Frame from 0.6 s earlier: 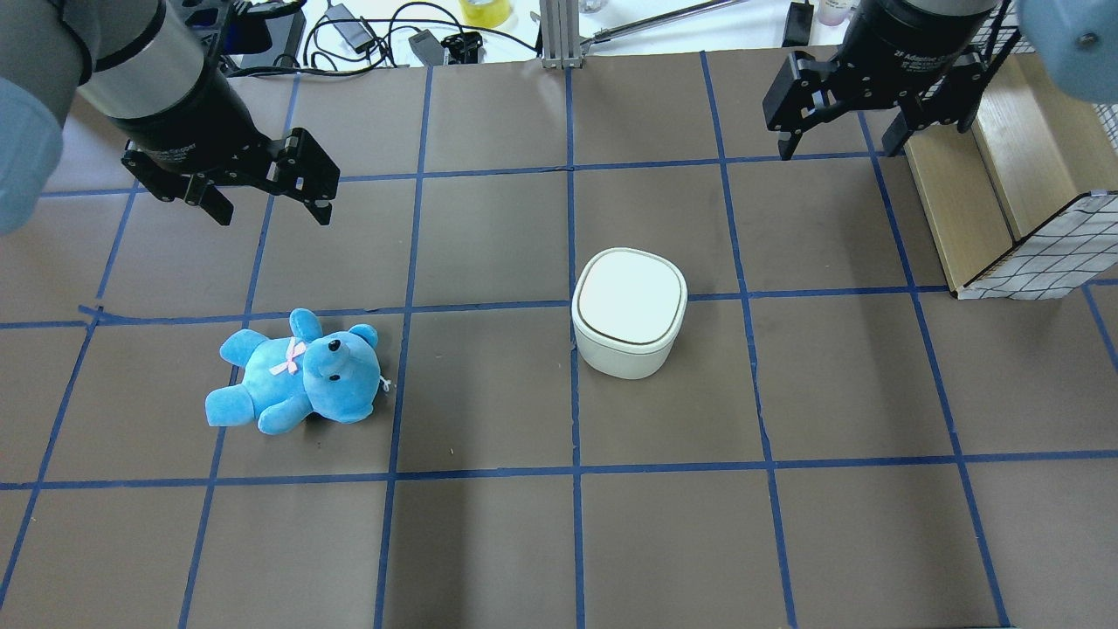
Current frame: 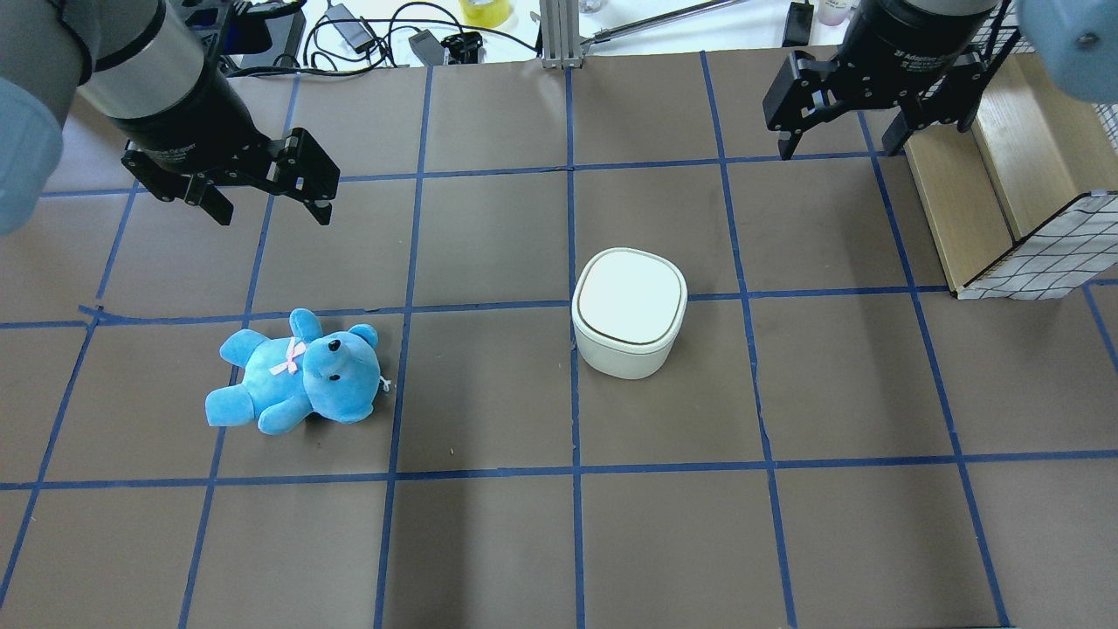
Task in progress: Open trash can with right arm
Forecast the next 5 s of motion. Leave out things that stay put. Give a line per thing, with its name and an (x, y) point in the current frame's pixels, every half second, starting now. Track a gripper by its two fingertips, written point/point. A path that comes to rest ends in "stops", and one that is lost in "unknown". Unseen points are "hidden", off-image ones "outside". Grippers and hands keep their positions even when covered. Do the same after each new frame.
robot's right gripper: (788, 151)/(885, 148) (787, 151)/(885, 148) (787, 151)/(884, 148) (781, 150)/(878, 148) (686, 182)/(758, 183) (683, 247)/(688, 246) (666, 260)/(666, 260) (650, 270)/(650, 270) (655, 302)/(655, 302) (664, 272)/(664, 272) (688, 233)/(688, 233)

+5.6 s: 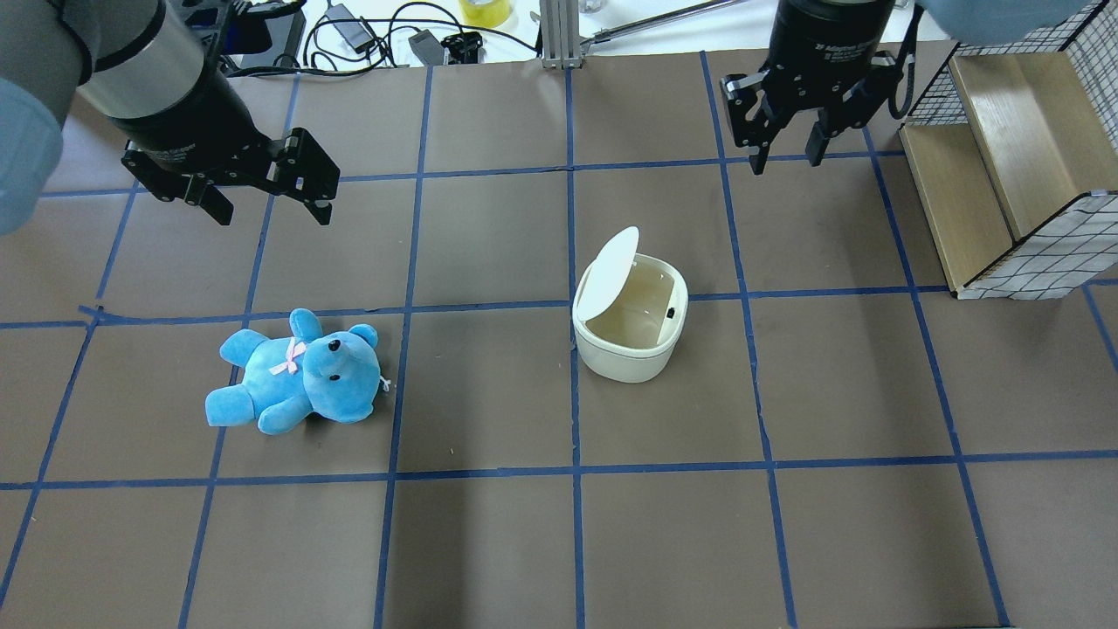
robot's right gripper: (763, 167)/(805, 161) (767, 140)/(858, 121) (806, 132)/(900, 116) (827, 161)/(918, 149) (818, 165)/(912, 155) (810, 161)/(908, 151) (807, 159)/(906, 152) (787, 165)/(884, 167) (794, 179)/(891, 176) (794, 185)/(892, 179) (790, 187)/(887, 180)

